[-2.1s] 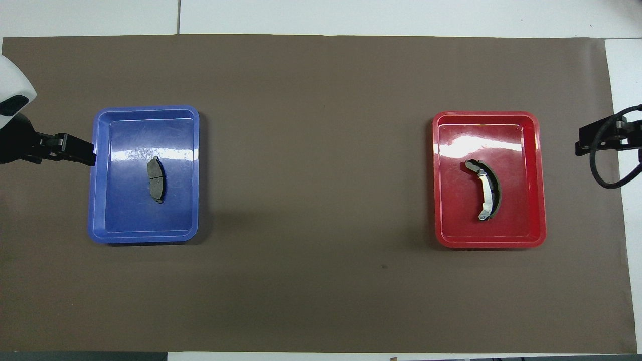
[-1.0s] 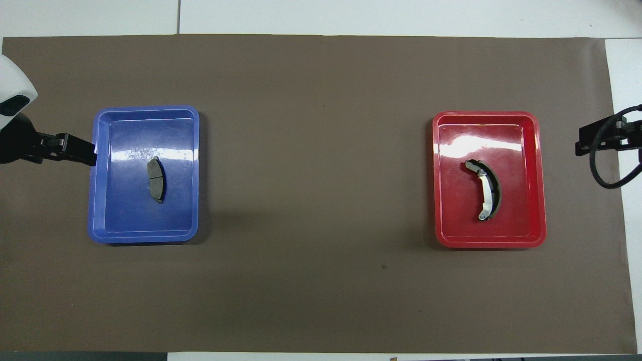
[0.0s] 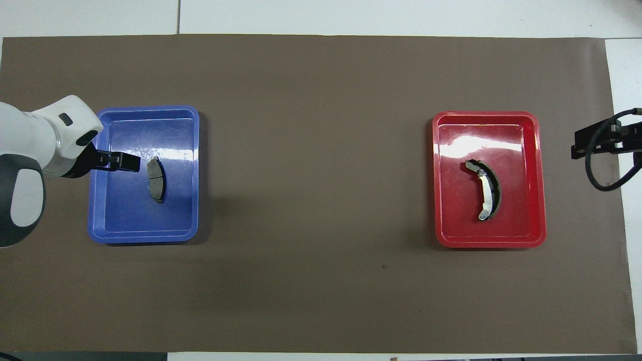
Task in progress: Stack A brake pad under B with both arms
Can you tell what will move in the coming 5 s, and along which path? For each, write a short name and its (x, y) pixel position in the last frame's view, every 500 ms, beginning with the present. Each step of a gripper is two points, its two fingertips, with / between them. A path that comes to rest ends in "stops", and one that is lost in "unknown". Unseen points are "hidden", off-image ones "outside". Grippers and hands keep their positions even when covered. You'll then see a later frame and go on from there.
small grey brake pad: (155, 179) (155, 179) (155, 179) (155, 179) (161, 171) (197, 164) (277, 184) (308, 187) stops
curved brake shoe: (485, 189) (485, 189) (485, 189) (485, 189) (485, 189) (485, 187) (486, 183) (490, 172) (475, 168) (461, 167) (388, 174)
robot's left gripper: (132, 164)/(90, 162) (158, 174)/(121, 173) (166, 178)/(132, 179) (169, 179)/(140, 180) (162, 177)/(147, 177) (207, 157)/(191, 155) (295, 185)/(279, 183) (315, 186)/(301, 185) (320, 183)/(299, 182) (273, 167)/(235, 168) (194, 164)/(152, 163)
robot's right gripper: (636, 157)/(577, 152) (586, 154)/(537, 150) (528, 181)/(490, 182) (514, 188)/(479, 191) (508, 189)/(475, 193) (500, 189)/(480, 192) (498, 185)/(482, 187) (505, 175)/(487, 176) (491, 171)/(473, 172) (474, 171)/(456, 172) (401, 178)/(383, 180)

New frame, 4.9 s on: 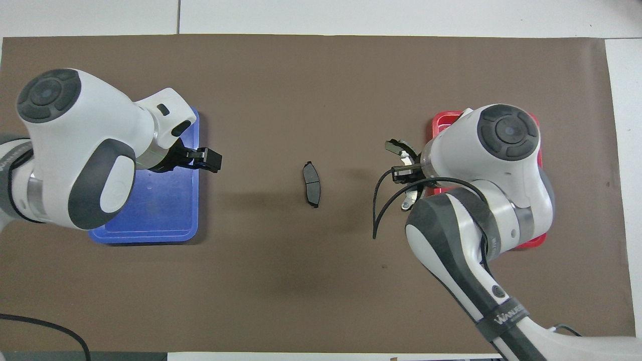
curved brake shoe: (406, 173) (336, 176) (322, 170) (317, 176) (316, 180) stops
robot's left gripper: (211, 164)/(171, 163) (139, 172)/(93, 170) (75, 164)/(23, 157) (73, 159)/(22, 151) (80, 159)/(29, 151) (81, 162)/(31, 154) (82, 163)/(32, 155) (82, 168)/(32, 160) (79, 167)/(28, 161) (79, 166)/(27, 163) (71, 166)/(19, 164)
robot's right gripper: (422, 176)/(404, 178) (351, 178)/(333, 179) (335, 170)/(319, 170) (330, 180)/(314, 180) (331, 181)/(316, 182) (331, 181)/(316, 182) (331, 181)/(316, 182) (342, 181)/(308, 184) (394, 152)/(354, 149) (509, 119)/(462, 112) (597, 153)/(542, 142)

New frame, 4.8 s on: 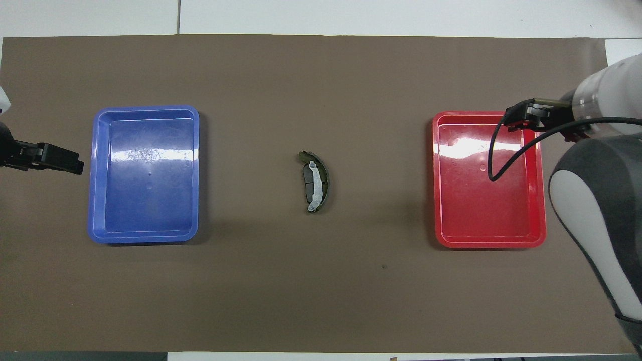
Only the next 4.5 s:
robot's right gripper: (567, 133)/(514, 125) (625, 165)/(567, 153) (610, 165)/(552, 155) (621, 165)/(563, 155) (624, 163)/(566, 156) (631, 167)/(571, 161) (638, 166)/(577, 160) (637, 166)/(577, 160) (637, 164)/(576, 158) (636, 160)/(576, 156)

